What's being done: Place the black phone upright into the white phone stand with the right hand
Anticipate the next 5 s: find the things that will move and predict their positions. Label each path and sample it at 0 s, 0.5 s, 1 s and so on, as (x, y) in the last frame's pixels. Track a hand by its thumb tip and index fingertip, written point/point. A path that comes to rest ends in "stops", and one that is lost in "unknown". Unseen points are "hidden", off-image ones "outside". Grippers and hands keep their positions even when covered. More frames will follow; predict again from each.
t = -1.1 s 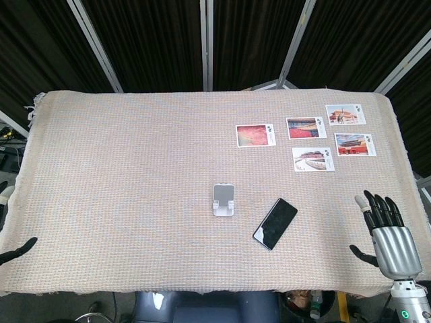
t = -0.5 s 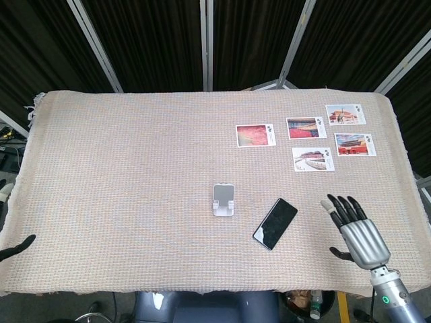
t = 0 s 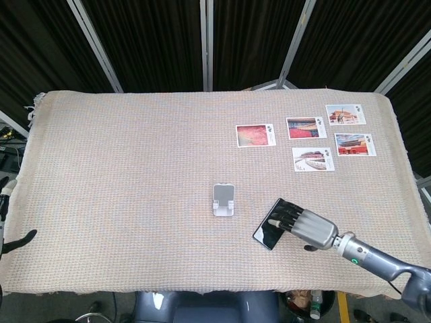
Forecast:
black phone: (275, 224) (275, 224) (275, 224) (280, 217) (276, 190) (243, 178) (231, 182) (229, 183) (226, 185) (222, 187) (220, 188)
left robot hand: (36, 231)/(15, 180) (38, 229)/(21, 179) (37, 227)/(20, 178) (40, 228)/(22, 178) (41, 228)/(24, 178) (31, 225)/(5, 177) (28, 223)/(3, 175) stops
right robot hand: (305, 248)/(269, 221) (288, 245)/(253, 229) (286, 239)/(257, 225) (290, 229)/(266, 221) (284, 201)/(260, 200) (254, 188)/(226, 194) (243, 190)/(215, 195) (240, 190)/(213, 196) (237, 193)/(210, 198) (235, 194)/(205, 201) (237, 194)/(200, 204)

